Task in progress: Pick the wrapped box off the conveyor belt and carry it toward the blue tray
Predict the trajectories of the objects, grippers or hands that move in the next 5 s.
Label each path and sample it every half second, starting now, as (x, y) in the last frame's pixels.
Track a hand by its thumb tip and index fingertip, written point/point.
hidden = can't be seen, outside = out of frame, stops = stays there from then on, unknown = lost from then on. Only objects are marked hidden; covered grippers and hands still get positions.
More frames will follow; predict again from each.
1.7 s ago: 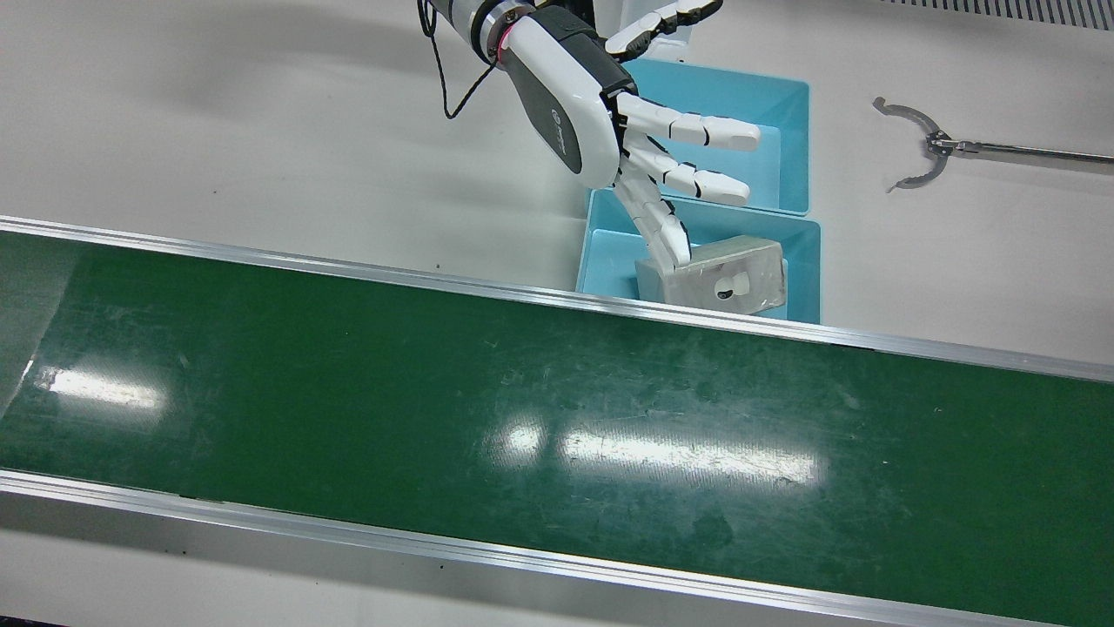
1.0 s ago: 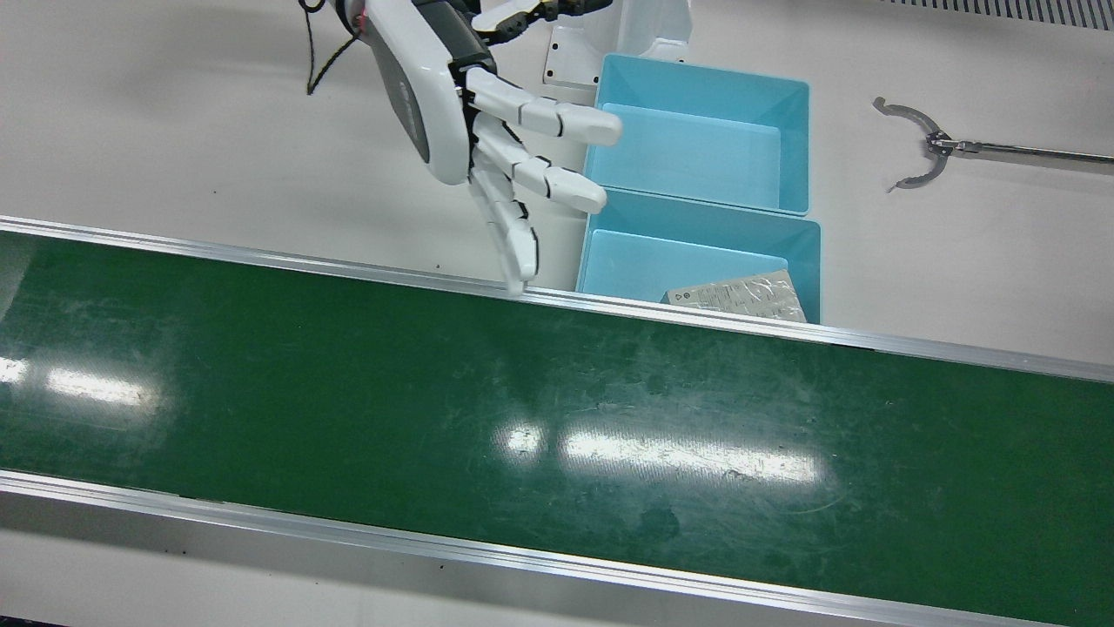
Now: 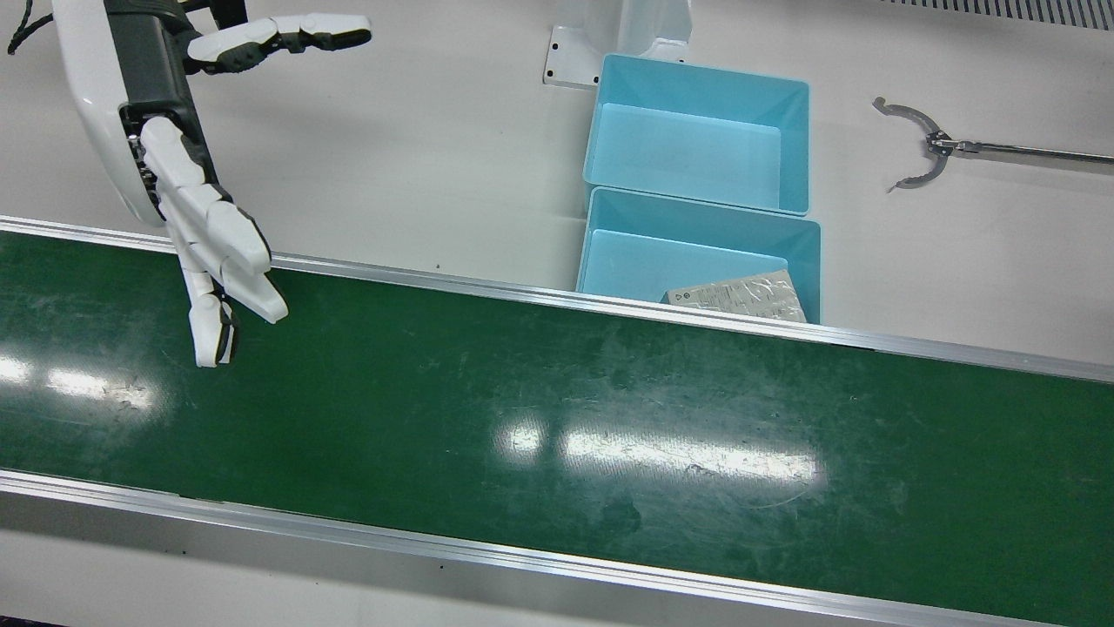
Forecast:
plastic-wrapped box: hidden hidden hidden hidden hidden hidden hidden hidden (1100, 495) (1078, 488) (1051, 481)
white five-fingered robot hand: (369, 30)/(282, 315) (331, 45)/(252, 347) (292, 61)/(221, 380) (254, 76)/(191, 412) (296, 97)/(243, 383) (342, 118)/(299, 353) (347, 126)/(307, 351) (338, 130)/(299, 359) (330, 134)/(291, 367) (334, 146)/(301, 365) (339, 160)/(310, 365)

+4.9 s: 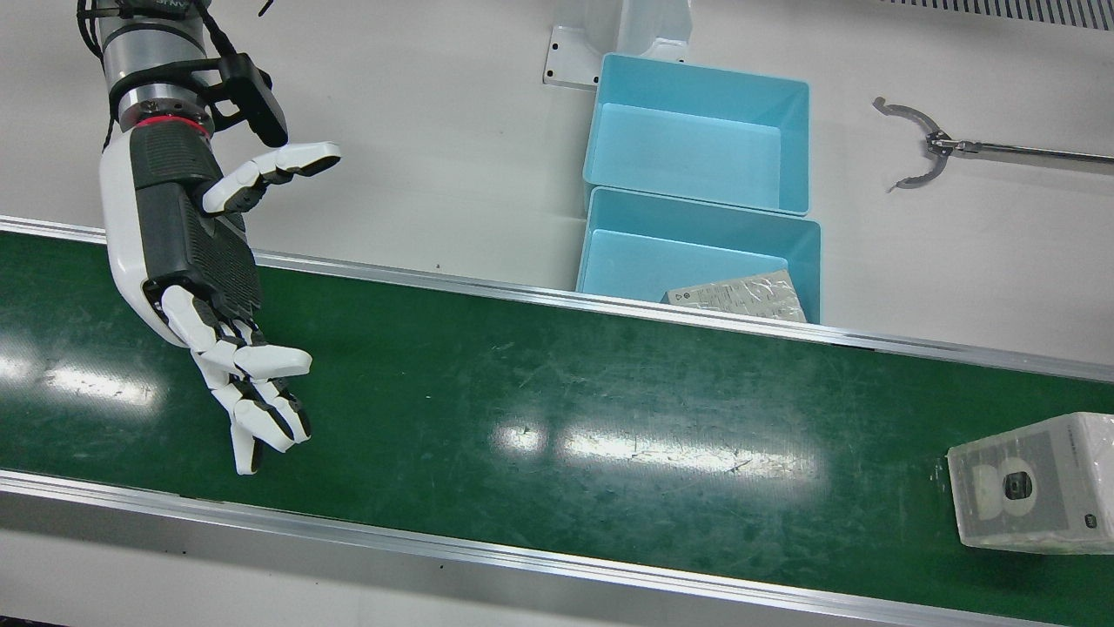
plastic-wrapped box: (1062, 482) (1024, 477) (987, 471) (950, 465) (905, 458) (859, 451) (815, 445) (771, 439) (730, 433) (688, 427) (643, 421)
white five-fingered robot hand: (338, 155)/(310, 362) (342, 172)/(309, 371) (347, 188)/(309, 379) (351, 205)/(308, 388) (352, 206)/(310, 418) (353, 193)/(309, 433) (357, 171)/(305, 436) (361, 167)/(302, 443) (365, 181)/(300, 454) (369, 195)/(298, 465) (394, 216)/(325, 471)

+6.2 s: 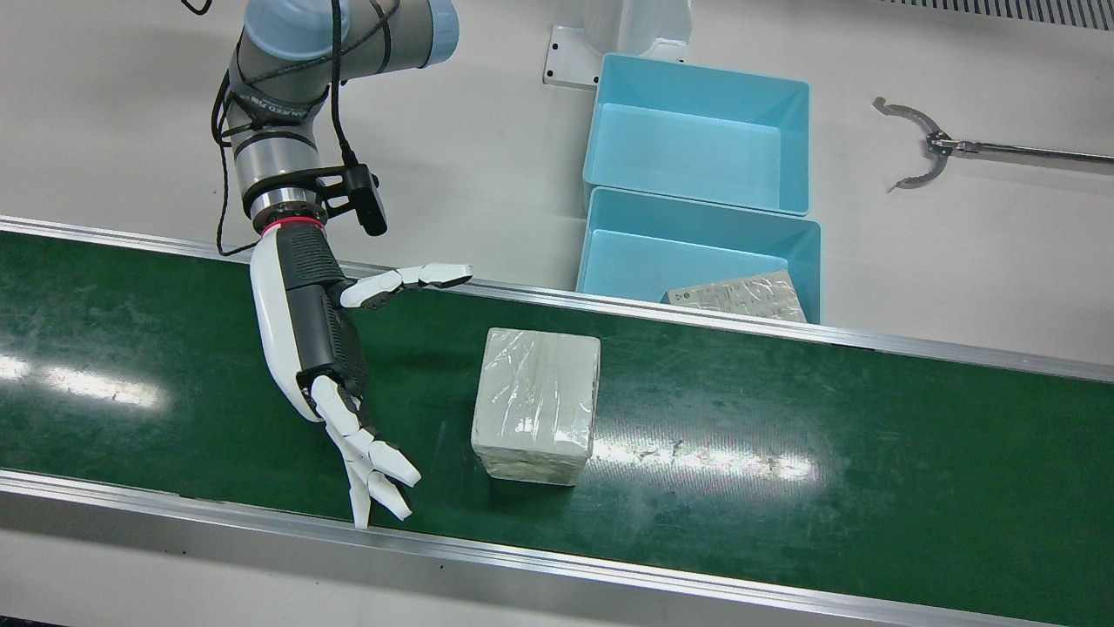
plastic-wrapped box: (536, 406) (490, 400) (452, 394) (457, 371) (501, 276) (546, 181) (602, 120) (659, 60) (703, 24) (735, 11) (712, 37)
white five-fingered robot hand: (470, 273)/(418, 479) (461, 288)/(411, 484) (461, 302)/(415, 481) (492, 294)/(466, 437) (512, 193)/(514, 346) (532, 91)/(561, 254) (579, 53)/(624, 184) (629, 18)/(688, 116) (667, 1)/(737, 73) (693, 0)/(771, 52) (689, 1)/(780, 63)

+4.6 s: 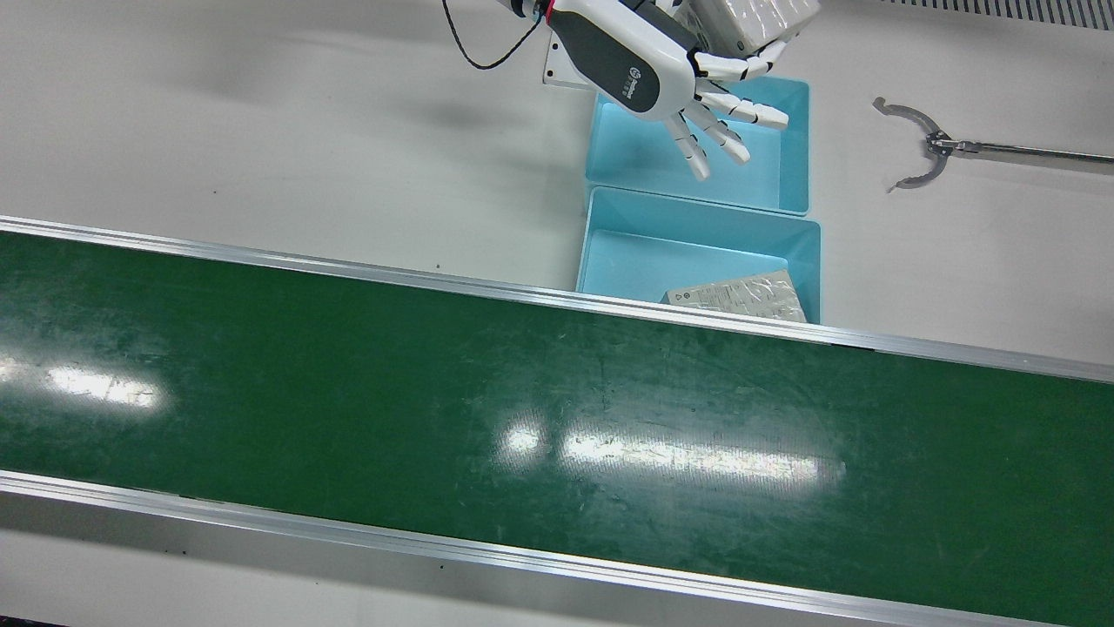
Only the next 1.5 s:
plastic-wrapped box: (745, 7) (698, 50) (650, 93) (650, 98)
white five-fingered robot hand: (701, 0)/(782, 45) (683, 1)/(779, 70) (665, 2)/(776, 95) (453, 157)/(453, 334)

